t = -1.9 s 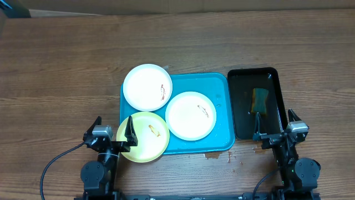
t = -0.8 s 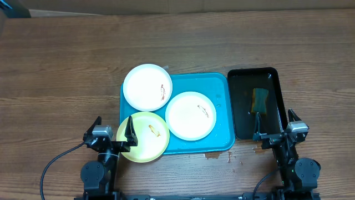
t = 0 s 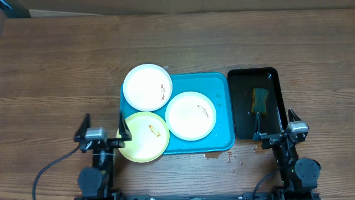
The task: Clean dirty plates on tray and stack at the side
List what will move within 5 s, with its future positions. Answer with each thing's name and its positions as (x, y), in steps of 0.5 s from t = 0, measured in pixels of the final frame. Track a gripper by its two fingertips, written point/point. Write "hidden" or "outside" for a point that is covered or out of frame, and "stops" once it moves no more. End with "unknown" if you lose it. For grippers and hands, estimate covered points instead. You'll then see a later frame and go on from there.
robot's left gripper: (89, 115)/(120, 112) (89, 112)/(121, 110) (102, 85)/(135, 86) (137, 98)/(156, 94) (146, 100)/(172, 99) (161, 104)/(181, 105) (162, 109)/(171, 109) (163, 112)/(173, 111) (160, 113)/(175, 112) (153, 109)/(179, 107) (151, 73)/(178, 73)
robot's right gripper: (257, 114)/(287, 110) (259, 112)/(290, 108) (261, 100)/(293, 91) (245, 71)/(270, 71) (269, 81)/(298, 91) (263, 81)/(290, 91) (257, 88)/(282, 97) (256, 93)/(280, 102) stops

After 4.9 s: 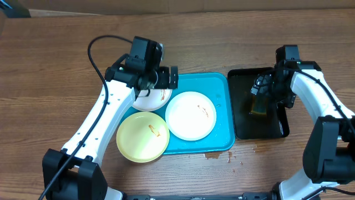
robot's left gripper: (151, 77)/(177, 76) (160, 100)/(173, 99) (164, 112)/(174, 111) (163, 117)/(173, 116) (166, 116)/(173, 115) (166, 115)/(175, 114) (166, 115)/(175, 114) (165, 115)/(175, 114) (166, 115)/(175, 114) (170, 115)/(170, 115) (171, 115)/(171, 115)
robot's right gripper: (254, 92)/(278, 102) (253, 93)/(277, 103) (253, 93)/(277, 102) (253, 93)/(277, 102) (247, 93)/(271, 100) (247, 97)/(271, 104) (249, 102)/(266, 107) (254, 95)/(261, 97) (258, 97)/(259, 97) (260, 97)/(260, 97) (259, 101)/(259, 101)

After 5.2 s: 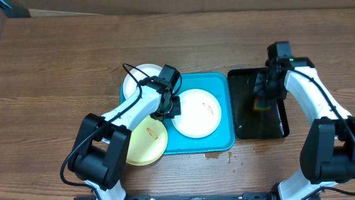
green and yellow sponge: (262, 99) (232, 101) (214, 102) (214, 106) (215, 108) (214, 109) (212, 105) (209, 93) (247, 90) (258, 97) (257, 98)
robot's right gripper: (261, 93)/(261, 93) (229, 95)/(229, 95) (211, 94)/(211, 94) (210, 101)/(211, 100) (210, 104)/(215, 102) (212, 105)/(212, 105) (206, 113)/(206, 113) (199, 93)/(199, 93) (250, 85)/(250, 85) (250, 93)/(265, 96) (269, 56)/(294, 68)

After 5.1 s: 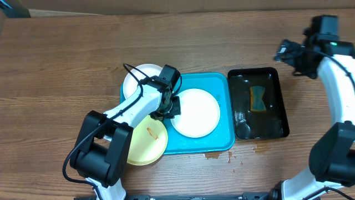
white plate with brown smear: (195, 113) (200, 93) (206, 73) (237, 81) (250, 82) (252, 77) (253, 79) (244, 87) (157, 54) (67, 71) (73, 89)
robot's left gripper: (170, 115)/(170, 115) (170, 97)/(170, 97) (179, 72)/(179, 72) (212, 75)/(212, 75) (234, 76)/(234, 76) (236, 71)/(236, 71) (235, 73)/(236, 73) (220, 75)/(221, 75) (131, 57)/(131, 57) (42, 88)/(42, 88) (55, 112)/(62, 104)
robot's right gripper: (277, 56)/(301, 68) (291, 57)/(315, 72) stops

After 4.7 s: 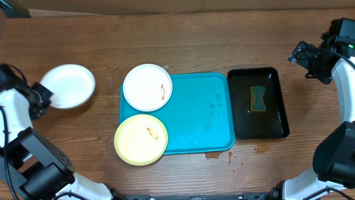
white plate with brown smear: (68, 86) (77, 91) (80, 93) stops
white plate with red smear: (148, 87) (148, 87) (148, 87) (148, 87) (148, 87) (148, 87) (166, 87) (186, 88) (190, 88) (190, 88) (191, 94)
robot's left gripper: (47, 102)/(47, 102) (61, 111)/(74, 91) (102, 95)/(118, 84) (113, 95)/(138, 88) (115, 92)/(135, 87) (119, 99)/(131, 96) (142, 99)/(150, 96) (168, 107)/(179, 107) (160, 91)/(176, 90) (163, 95)/(171, 94) (166, 97)/(169, 97)

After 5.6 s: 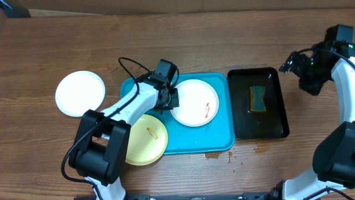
robot's left gripper: (168, 104)/(170, 104) (167, 98)/(177, 97) (167, 99)/(177, 97) (167, 99)/(177, 97) (166, 99)/(178, 97) (167, 99)/(178, 97) (166, 99)/(178, 97) (166, 97)/(180, 96) (170, 97)/(170, 97) (168, 105)/(178, 104) (171, 99)/(177, 99)
robot's right gripper: (278, 71)/(298, 87) (257, 89)/(276, 96) (258, 104)/(259, 105) (250, 93)/(263, 97) (248, 87)/(264, 91) (246, 96)/(266, 102) (250, 104)/(266, 109) (249, 93)/(264, 98) (249, 99)/(263, 103) (248, 98)/(264, 103) (252, 100)/(260, 102)

